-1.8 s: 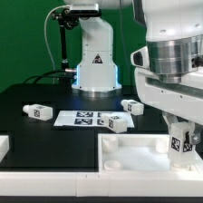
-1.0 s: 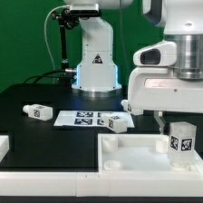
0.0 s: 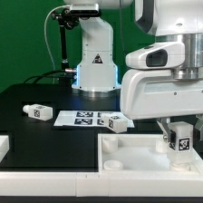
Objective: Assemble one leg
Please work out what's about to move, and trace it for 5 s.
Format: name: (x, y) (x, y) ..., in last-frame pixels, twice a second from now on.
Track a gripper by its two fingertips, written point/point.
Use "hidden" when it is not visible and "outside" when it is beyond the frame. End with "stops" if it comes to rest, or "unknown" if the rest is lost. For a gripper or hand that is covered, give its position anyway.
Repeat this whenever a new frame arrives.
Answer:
white table leg with tags: (180, 145) (181, 145) (182, 146) (184, 146) (185, 146) (184, 146) (183, 146) stops
gripper: (172, 142)/(194, 139) (173, 141)/(191, 142) (170, 141)/(184, 145) (177, 136)/(189, 141) (168, 133)/outside (165, 136)/outside (176, 135)/(194, 137) (174, 136)/(190, 140) (178, 136)/(185, 141) (174, 135)/(195, 144) (176, 133)/outside

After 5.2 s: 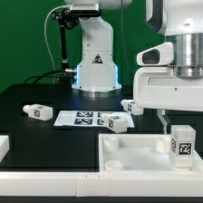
gripper: (173, 134)/outside (164, 139)/(201, 137) (174, 138)/(192, 138) (172, 137)/(188, 140) (178, 136)/(186, 140) (171, 134)/(194, 142) (168, 135)/(199, 144) (170, 134)/outside (168, 136)/outside (168, 138)/outside (176, 138)/(194, 138)

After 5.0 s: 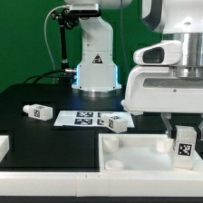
white table leg with tags: (185, 148) (182, 149) (180, 148) (182, 149) (183, 149) (181, 149) (178, 150) (175, 150) (175, 149) (172, 149) (178, 149)
white square tabletop: (149, 155) (149, 155) (149, 155) (149, 155) (149, 155) (148, 155) (145, 155) (142, 155) (143, 155) (139, 155) (147, 155)
gripper: (176, 138)/(194, 138) (175, 138)/(191, 141) (174, 137)/(184, 142) (168, 136)/(198, 143) (161, 140)/(201, 143) (159, 143)/(196, 140) (169, 143)/(185, 141) (167, 143)/(184, 143) (166, 143)/(185, 144) (163, 143)/(181, 144) (169, 141)/(186, 145)

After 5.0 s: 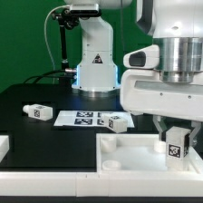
white table leg with tags: (178, 149) (181, 150) (182, 150) (183, 150) (183, 150) (182, 150) (179, 149) (160, 147) (137, 142) (132, 144) (132, 146)
white square tabletop: (147, 155) (149, 155) (149, 155) (149, 155) (149, 155) (149, 155) (147, 155) (130, 149) (123, 144) (122, 148) (122, 151)
gripper: (169, 141)/(186, 145) (176, 140)/(187, 145) (178, 140)/(183, 146) (174, 139)/(189, 148) (166, 141)/(201, 149) (165, 145)/(198, 147) (171, 145)/(189, 147) (156, 141)/(171, 147) (134, 137)/(142, 144) (130, 136)/(140, 145) (137, 116)/(158, 127)

